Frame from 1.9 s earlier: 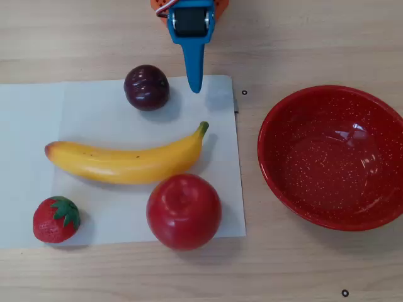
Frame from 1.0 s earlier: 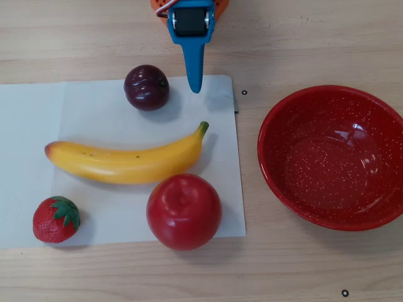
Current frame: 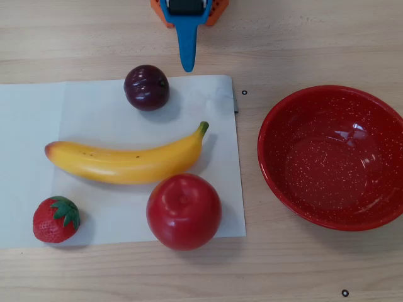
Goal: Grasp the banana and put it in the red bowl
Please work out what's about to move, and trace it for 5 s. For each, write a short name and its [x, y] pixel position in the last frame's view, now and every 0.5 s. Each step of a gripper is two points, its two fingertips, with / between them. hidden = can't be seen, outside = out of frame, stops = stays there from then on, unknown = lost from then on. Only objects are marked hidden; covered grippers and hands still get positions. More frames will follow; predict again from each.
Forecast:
blue robot gripper: [188, 70]/[188, 67] [158, 64]/[159, 61] [131, 71]/[133, 66] [111, 111]/[114, 87] [108, 151]/[110, 107] [112, 177]/[114, 122] [116, 203]/[118, 137] [123, 210]/[122, 143] [130, 212]/[127, 145] [133, 207]/[130, 147] [131, 192]/[128, 145]

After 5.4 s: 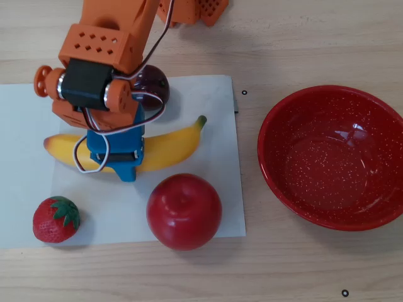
yellow banana: [125, 151] [112, 128] [128, 84] [213, 70] [313, 65] [324, 138] [315, 163] [320, 170] stops
blue robot gripper: [129, 181]/[127, 143] [118, 161]/[118, 126] [146, 119]/[146, 90] [245, 99]/[229, 66] [358, 85]/[324, 47] [365, 152]/[331, 118] [353, 135]/[330, 115] [297, 94]/[289, 87] [239, 47]/[237, 43] [205, 53]/[204, 50] [191, 83]/[191, 79]

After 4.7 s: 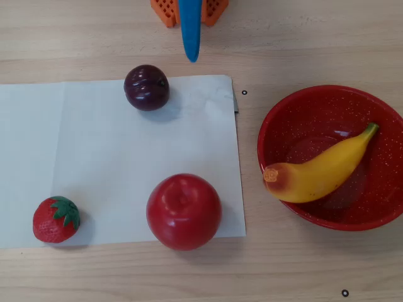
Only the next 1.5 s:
blue robot gripper: [193, 62]/[193, 58] [189, 98]/[189, 93] [191, 98]/[191, 93] [191, 94]/[191, 89]

